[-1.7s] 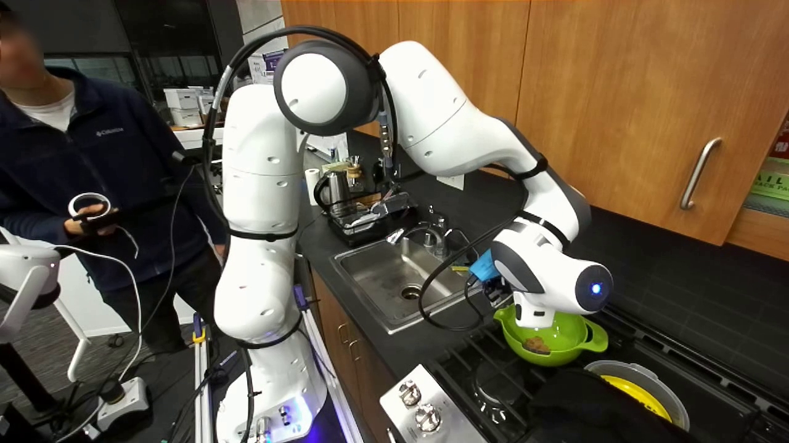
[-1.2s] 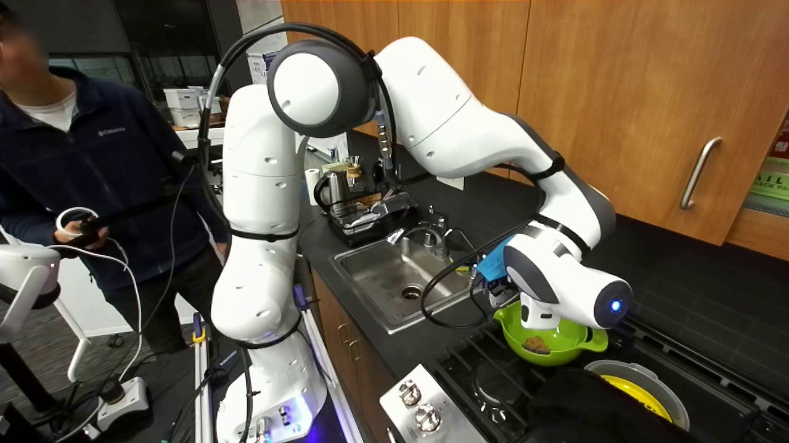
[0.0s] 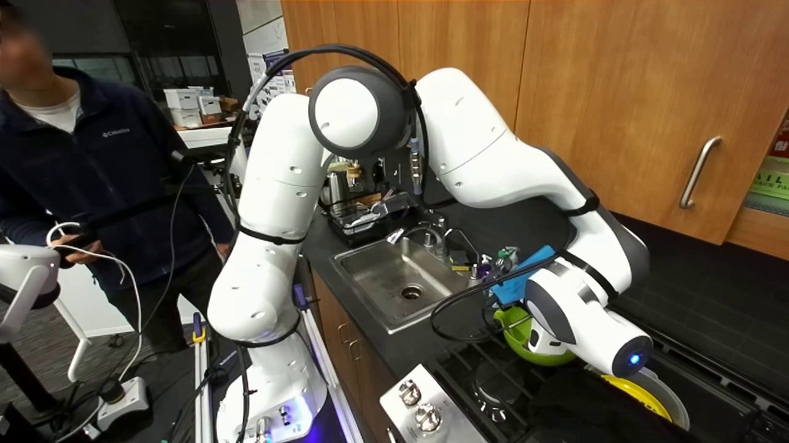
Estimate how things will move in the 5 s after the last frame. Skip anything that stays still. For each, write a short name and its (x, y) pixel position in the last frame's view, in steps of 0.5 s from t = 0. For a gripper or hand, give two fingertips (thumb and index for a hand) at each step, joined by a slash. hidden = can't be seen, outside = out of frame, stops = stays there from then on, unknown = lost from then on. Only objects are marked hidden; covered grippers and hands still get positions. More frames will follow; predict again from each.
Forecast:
human hand on the left: (74, 237)/(99, 249) (73, 239)/(99, 250) (64, 242)/(89, 256) (39, 236)/(49, 252) (42, 237)/(54, 255) (45, 241)/(57, 257) (57, 256)/(70, 269) (56, 259)/(66, 274) (55, 262)/(63, 278) stops
gripper: (500, 279)/(505, 275) (513, 287)/(519, 283) (521, 284)/(528, 280) (532, 302)/(540, 299) (531, 312)/(539, 311) (530, 313)/(538, 312) (531, 315)/(539, 314) (531, 305)/(539, 305) (530, 310)/(538, 310) (530, 315)/(538, 315) (532, 324)/(540, 324)

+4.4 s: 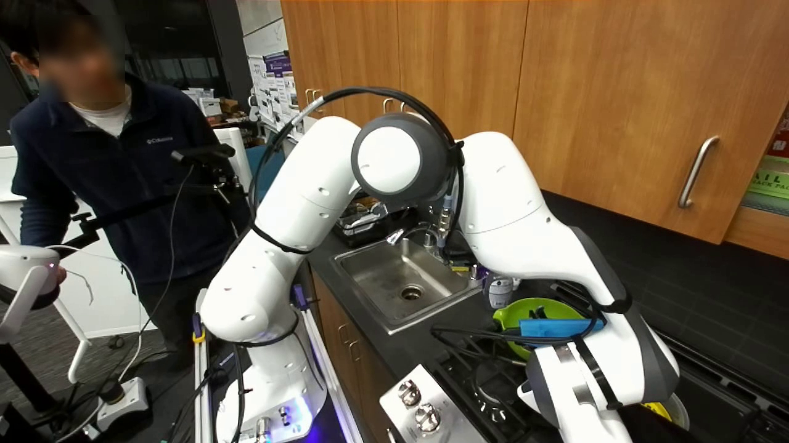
gray pan: (636, 399) hidden hidden hidden hidden (637, 399) hidden hidden (653, 404) (665, 408) (669, 409)
yellow plate: (635, 401) hidden hidden hidden hidden hidden hidden hidden (652, 407) (664, 410) (668, 411)
black cloth: (598, 412) (598, 412) (598, 412) (598, 412) (598, 412) (599, 413) (600, 413) (603, 414) (614, 417) (624, 420) (629, 421)
human hand on the left: (54, 265)/(60, 282) (55, 264)/(61, 281) (55, 264)/(62, 280) (54, 264)/(62, 280) (50, 265)/(58, 283) (49, 265)/(57, 283) (54, 266)/(62, 283) (61, 270)/(71, 289) (67, 275)/(79, 295) stops
gripper: (530, 314)/(538, 314) (531, 323)/(539, 323) (536, 330)/(544, 330) (541, 329)/(550, 330) (547, 323)/(555, 323) (546, 326)/(554, 326) (542, 329)/(550, 329) (540, 326)/(548, 326) (537, 316)/(545, 316) (537, 304)/(544, 304) (537, 302)/(545, 302)

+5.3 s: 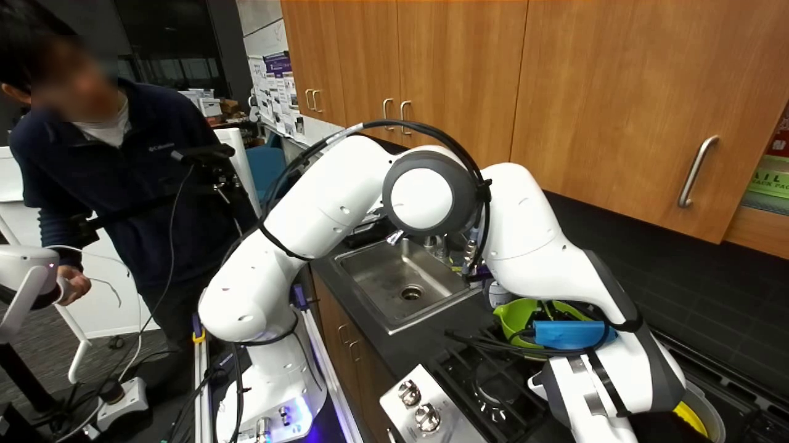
gray pan: (671, 409) (675, 410) (685, 411) stops
yellow plate: (669, 411) (674, 412) (683, 413) stops
black cloth: (630, 421) (635, 422) (643, 423) stops
human hand on the left: (60, 278)/(74, 298) (55, 279)/(61, 300) (49, 277)/(55, 299) (39, 275)/(46, 295) (40, 271)/(47, 291) (47, 266)/(54, 285) (39, 269)/(48, 288) (31, 271)/(40, 290) (24, 270)/(33, 290) (37, 268)/(46, 288) (40, 268)/(49, 288)
gripper: (538, 303)/(546, 303) (540, 309)/(548, 309) (544, 317)/(551, 318) (545, 329)/(553, 330) (549, 335)/(557, 336) (555, 330)/(564, 331) (558, 326)/(567, 327) (552, 332)/(561, 333) (547, 343)/(556, 345) (548, 343)/(556, 345) (548, 336)/(557, 338)

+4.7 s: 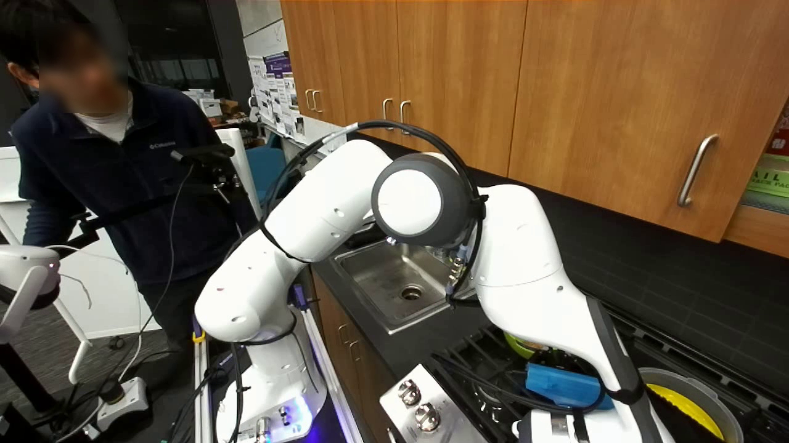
human hand on the left: (43, 267)/(52, 287) (38, 269)/(46, 288) (31, 270)/(40, 290) (29, 270)/(37, 290) (31, 269)/(40, 289) (31, 269)/(40, 289) (26, 267)/(35, 287) (29, 267)/(38, 287) (51, 263)/(60, 279) (59, 262)/(69, 278) (53, 262)/(62, 278)
gripper: (548, 341)/(557, 343) (547, 333)/(556, 334) (547, 334)/(556, 335) (546, 339)/(554, 341) (546, 339)/(555, 340) (548, 338)/(556, 339) (555, 339)/(563, 341) (561, 342)/(570, 343) (559, 338)/(568, 340) (554, 328)/(563, 329) (553, 323)/(561, 324)

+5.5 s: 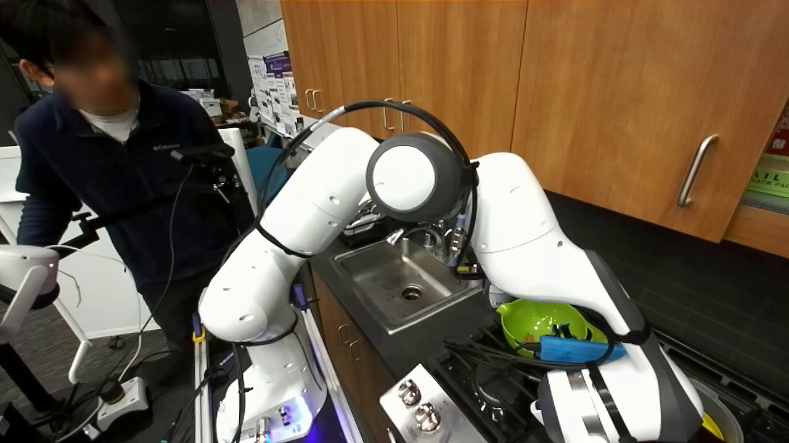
human hand on the left: (37, 265)/(46, 283) (51, 263)/(60, 281) (59, 265)/(69, 283) (49, 266)/(59, 285) (40, 268)/(49, 288) (32, 269)/(41, 289) (31, 268)/(39, 288) (46, 267)/(55, 285) (58, 269)/(67, 288) (63, 273)/(74, 294) (79, 277)/(94, 295)
gripper: (554, 329)/(562, 330) (553, 331)/(561, 332) (548, 325)/(556, 326) (541, 317)/(549, 318) (539, 316)/(547, 316) (544, 326)/(552, 327) (552, 336)/(561, 337) (554, 336)/(562, 338) (548, 329)/(556, 330) (541, 320)/(549, 321) (541, 309)/(549, 309)

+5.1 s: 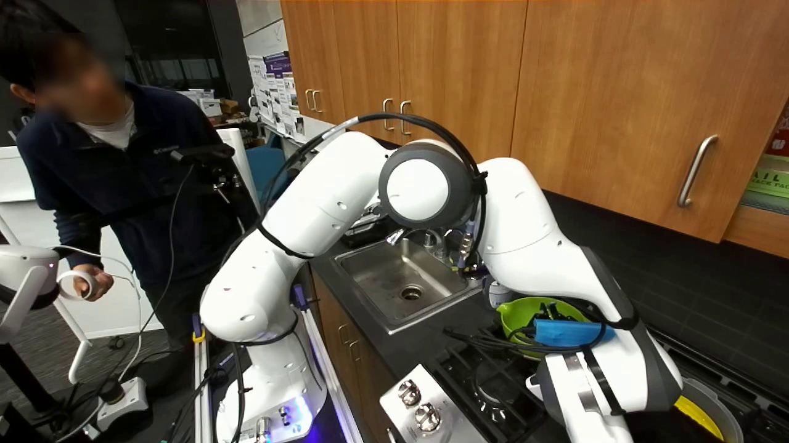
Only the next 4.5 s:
human hand on the left: (81, 278)/(97, 295) (73, 273)/(88, 290) (64, 269)/(78, 285) (41, 244)/(62, 265) (14, 240)/(26, 259) (2, 232)/(11, 251) outside outside outside outside
human hand on the right: outside outside outside outside (212, 272)/(221, 282) (209, 278)/(217, 288) (206, 286)/(213, 296) (174, 299)/(184, 306) (109, 314)/(121, 320) (68, 322)/(80, 329)
gripper: (541, 306)/(549, 306) (542, 292)/(549, 292) (542, 295)/(550, 295) (547, 311)/(555, 311) (537, 346)/(563, 346) (512, 376)/(554, 377) (529, 382)/(576, 380) (569, 391)/(625, 382) outside/(643, 424) outside

